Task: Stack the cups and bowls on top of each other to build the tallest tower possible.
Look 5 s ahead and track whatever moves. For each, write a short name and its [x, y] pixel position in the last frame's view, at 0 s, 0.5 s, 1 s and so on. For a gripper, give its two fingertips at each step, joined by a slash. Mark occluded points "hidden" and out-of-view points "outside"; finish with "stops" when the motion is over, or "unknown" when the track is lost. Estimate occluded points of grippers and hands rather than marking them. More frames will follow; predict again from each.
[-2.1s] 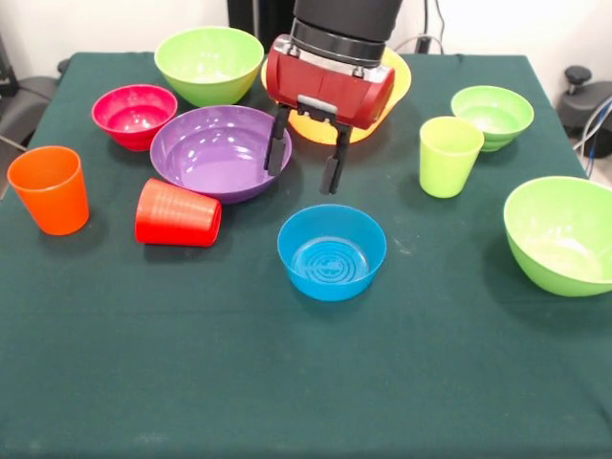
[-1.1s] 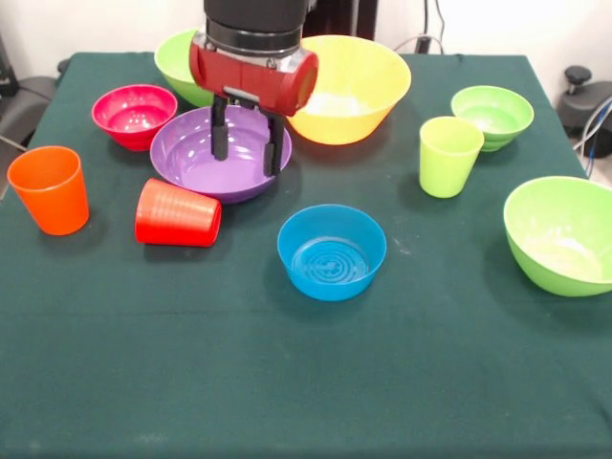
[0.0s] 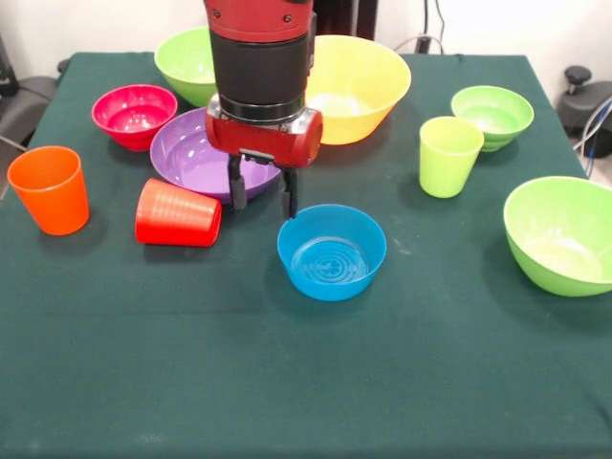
robot gripper: [239, 208]/[289, 218] [247, 208]/[297, 217] [203, 174]/[257, 187] [145, 147]/[199, 160] [113, 145]/[164, 160] [85, 145]/[133, 161] [72, 148]/[120, 162] [80, 158]/[128, 172] [108, 177]/[155, 189] [94, 176]/[140, 188] [46, 150]/[93, 164]

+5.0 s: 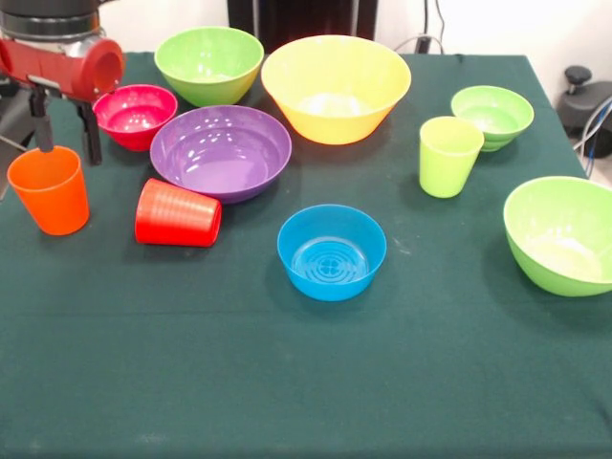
red ribbed cup: [177, 215] [177, 215] [177, 215] [177, 215] [177, 215] [180, 215] [188, 214] stops
robot gripper: [46, 150]/[93, 164] [44, 147]/[92, 160] [48, 154]/[93, 167] [45, 160]/[88, 174] [46, 167]/[89, 180] [79, 187]/[123, 197] [100, 203]/[143, 211] [92, 191]/[133, 199] [67, 154]/[112, 163] [61, 137]/[109, 145] [46, 134]/[92, 143]

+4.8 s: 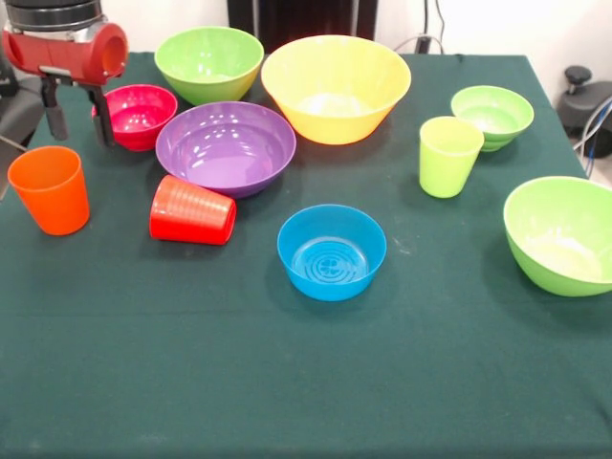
orange cup: [52, 189] [52, 189] [52, 189] [55, 186] [74, 182] [76, 181] [76, 181] [76, 181] [71, 182] [57, 186] [52, 188]
robot gripper: [59, 138]/[106, 145] [26, 129]/[70, 139] [47, 144]/[86, 153] [84, 163]/[122, 170] [103, 175]/[142, 181] [104, 176]/[143, 183] [103, 176]/[143, 183] [102, 176]/[142, 183] [94, 182]/[135, 192] [80, 186]/[121, 198] [74, 187]/[114, 198]

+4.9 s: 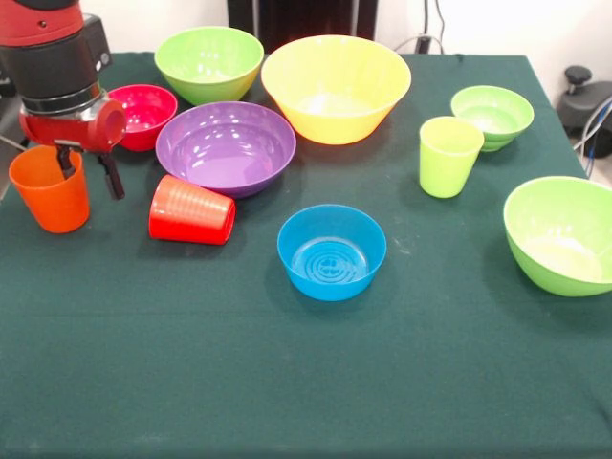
orange cup: [52, 188] [53, 189] [49, 190] [64, 173] [102, 158] [214, 170] [227, 196] [209, 215] [199, 219] [193, 218] [189, 218]
red ribbed cup: [191, 212] [191, 212] [191, 212] [191, 212] [191, 212] [191, 212] [176, 208] [157, 199] [149, 195] stops
robot gripper: [74, 186]/[117, 198] [76, 188]/[103, 196] [66, 192]/[81, 198] [85, 175]/[99, 181] [128, 161]/[142, 167] [240, 177]/[254, 182] [248, 204]/[263, 209] [229, 225]/[244, 231] [215, 232]/[231, 239] [209, 230]/[225, 237] [206, 232]/[222, 239]

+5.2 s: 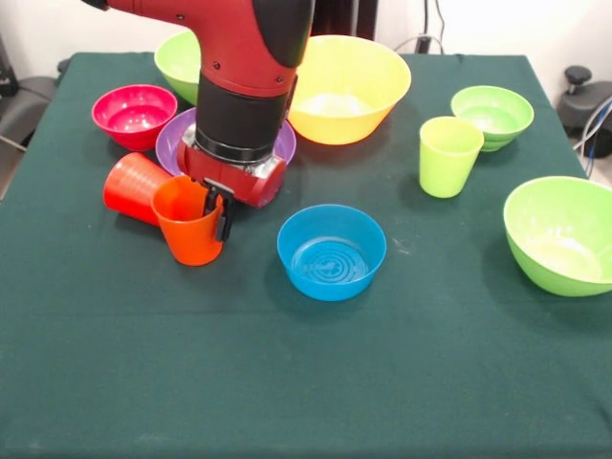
orange cup: [188, 219] [184, 226] [172, 234] [168, 235] stops
robot gripper: [205, 233]/[221, 240] [199, 242]/[216, 250] [187, 250]/[204, 258] [183, 251]/[200, 259] [175, 250]/[198, 262] [168, 250]/[208, 269] [169, 243]/[212, 264] [167, 215]/[212, 240] [166, 196]/[211, 221] [197, 187]/[245, 210] [230, 188]/[280, 212]

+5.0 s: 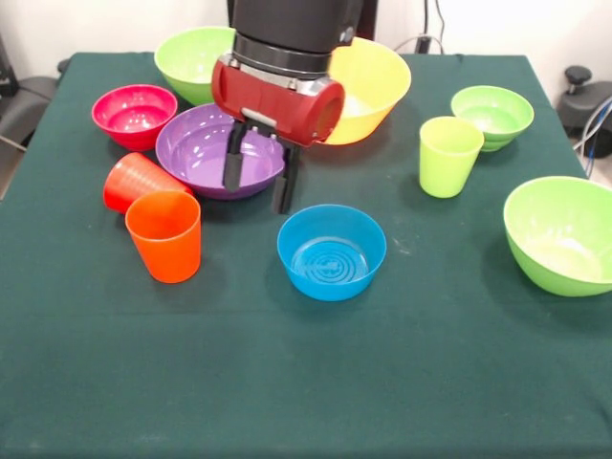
robot gripper: [230, 188]/[280, 212] [251, 194]/[301, 216] [266, 201]/[314, 223] [280, 217]/[327, 238] [292, 234]/[338, 255] [290, 244]/[334, 265] [276, 229]/[322, 251] [261, 213]/[308, 235] [240, 207]/[286, 231] [231, 203]/[275, 227] [250, 212]/[296, 233]

